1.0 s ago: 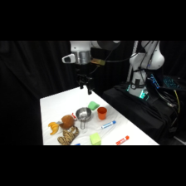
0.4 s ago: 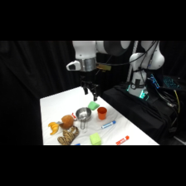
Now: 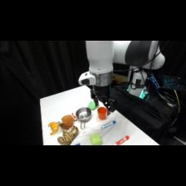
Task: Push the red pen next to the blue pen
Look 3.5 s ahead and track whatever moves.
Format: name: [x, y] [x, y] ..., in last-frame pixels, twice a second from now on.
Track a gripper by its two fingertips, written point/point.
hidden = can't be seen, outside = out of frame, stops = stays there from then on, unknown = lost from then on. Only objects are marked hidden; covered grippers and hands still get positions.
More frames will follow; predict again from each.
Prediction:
red pen: [123, 140] [123, 140] [123, 140] [123, 140] hidden hidden [115, 131] [115, 133]
robot gripper: [97, 106]/[108, 115] [108, 123]/[123, 134] [117, 136]/[133, 149] [119, 141]/[135, 154] outside [111, 135]/[123, 145] [103, 121]/[112, 130] [100, 115]/[108, 124]

